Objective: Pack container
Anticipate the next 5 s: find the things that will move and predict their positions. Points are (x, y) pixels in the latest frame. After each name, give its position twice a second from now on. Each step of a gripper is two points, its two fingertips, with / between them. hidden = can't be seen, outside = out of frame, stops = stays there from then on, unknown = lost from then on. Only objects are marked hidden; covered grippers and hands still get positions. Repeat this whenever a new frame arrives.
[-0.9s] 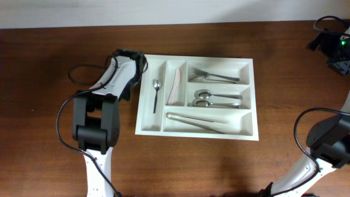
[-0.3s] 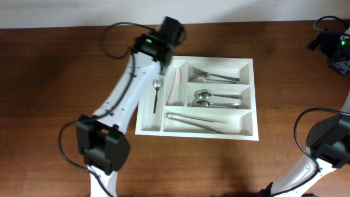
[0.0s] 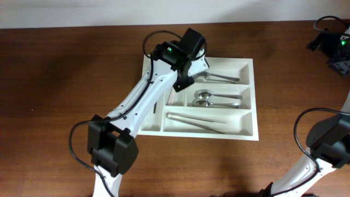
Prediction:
robot's left gripper: (178, 77)/(178, 77) (169, 88)/(169, 88) (163, 86)/(163, 86) (159, 86)/(159, 86) (153, 77)/(161, 100) (107, 46)/(131, 69) (14, 82)/(50, 75) (10, 86)/(45, 76) stops
robot's right gripper: (308, 46)/(329, 64) (308, 46)/(329, 64) (308, 46)/(329, 64) (308, 46)/(329, 64) (308, 46)/(329, 64) (308, 46)/(328, 64) (308, 46)/(329, 64) (308, 46)/(329, 64) (269, 40)/(292, 52) (220, 37)/(252, 37) (314, 14)/outside

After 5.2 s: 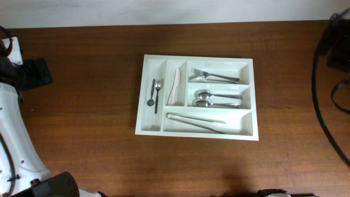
robot's left gripper: (11, 86)/(45, 76) (11, 86)/(45, 76) (11, 86)/(46, 76) (11, 86)/(46, 76) (11, 86)/(46, 76) (11, 86)/(46, 76) (11, 86)/(46, 76) (19, 101)/(60, 91) (58, 130)/(91, 123) (71, 134)/(101, 128) (73, 135)/(103, 129)
robot's right gripper: (331, 20)/outside (312, 90)/outside (261, 131)/(293, 135) (250, 139)/(278, 142) (248, 141)/(276, 143) stops

